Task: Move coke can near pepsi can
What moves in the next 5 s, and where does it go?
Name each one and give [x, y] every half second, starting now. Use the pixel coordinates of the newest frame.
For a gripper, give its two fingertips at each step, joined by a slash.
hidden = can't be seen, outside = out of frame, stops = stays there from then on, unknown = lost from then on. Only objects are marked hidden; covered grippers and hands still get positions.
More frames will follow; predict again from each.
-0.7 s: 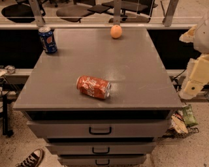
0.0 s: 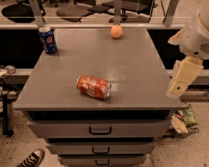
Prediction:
red coke can: [94, 87] [94, 87] [94, 87] [94, 87] [93, 88] [95, 84] [105, 67] [105, 66] [102, 61] [95, 54] [81, 48]
robot gripper: [172, 96]/[169, 41] [145, 98]/[147, 48] [119, 101]/[125, 55] [96, 105]/[106, 63] [89, 103]/[99, 73] [90, 94]/[98, 76] [100, 76]/[108, 59] [100, 75]/[108, 58] [97, 69]/[105, 53] [90, 61]/[97, 48] [76, 55]/[84, 42]

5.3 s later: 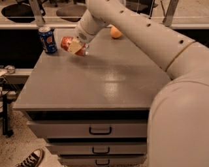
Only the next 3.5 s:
red coke can: [75, 46] [71, 47] [67, 49] [65, 51] stops
robot gripper: [70, 53]/[78, 41] [66, 54]/[74, 42] [63, 56]/[71, 43] [60, 59]/[69, 40] [58, 61]/[70, 37] [60, 61]/[72, 36] [74, 61]/[86, 33] [85, 61]/[98, 31]

